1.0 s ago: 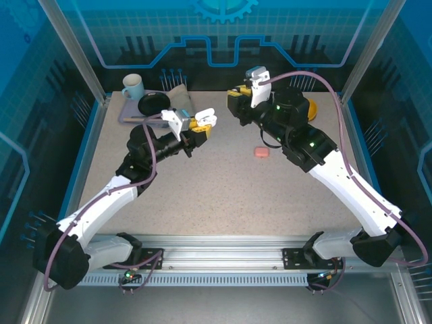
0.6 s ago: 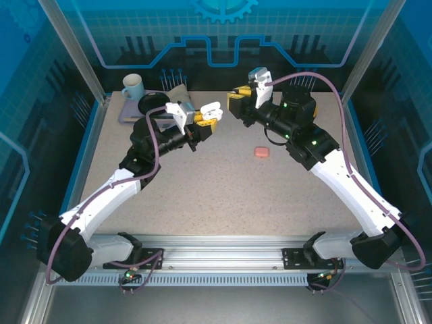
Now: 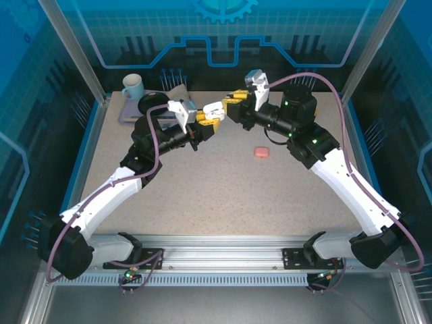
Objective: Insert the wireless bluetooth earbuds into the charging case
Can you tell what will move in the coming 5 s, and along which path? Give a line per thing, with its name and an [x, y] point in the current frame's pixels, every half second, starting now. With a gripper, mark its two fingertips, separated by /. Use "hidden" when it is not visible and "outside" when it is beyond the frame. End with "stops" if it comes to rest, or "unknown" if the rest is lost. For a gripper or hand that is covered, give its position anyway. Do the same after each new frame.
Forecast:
white charging case: [214, 111] [214, 111] [214, 111] [215, 111] [217, 111] [217, 110] [217, 108] [217, 107] [218, 115] [221, 124] [221, 128]
white earbud: [228, 97] [226, 99] [225, 102] [225, 104] [223, 109] [220, 111] [220, 110] [221, 109] [223, 117] [225, 126] [227, 129]
robot's left gripper: [215, 115]/[218, 119] [216, 114]/[219, 119] [217, 115]/[219, 119] [217, 115]/[220, 119] [218, 115]/[221, 119] [218, 114]/[221, 118] [218, 112]/[221, 116] [218, 112]/[221, 116] [219, 114]/[222, 118] [221, 127]/[223, 132] [223, 132]/[226, 136]
robot's right gripper: [225, 101]/[229, 97] [222, 103]/[226, 99] [224, 104]/[227, 101] [224, 107]/[227, 104] [224, 110]/[228, 105] [220, 112]/[226, 105] [217, 112]/[227, 101] [223, 110]/[238, 95] [232, 90]/[249, 82] [219, 100]/[234, 97] [222, 120]/[237, 117]

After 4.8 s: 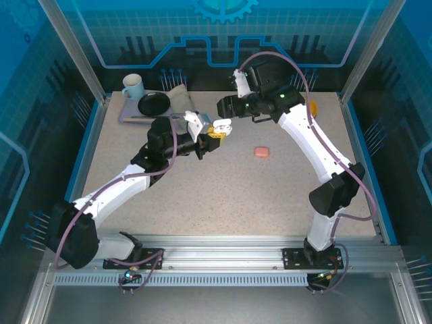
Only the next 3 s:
white charging case: [222, 128] [219, 128] [232, 135] [233, 154] [229, 158] stops
robot's left gripper: [222, 130]/[224, 134] [223, 128]/[226, 131] [230, 136]/[233, 137] [233, 156]/[236, 155] [217, 160]/[234, 151] [171, 128]/[193, 124] [144, 151]/[168, 154]
robot's right gripper: [220, 110]/[235, 108] [227, 131]/[242, 128] [258, 147]/[274, 151] [266, 151]/[282, 157] [268, 149]/[286, 156] [282, 140]/[307, 148] [285, 150]/[310, 151]

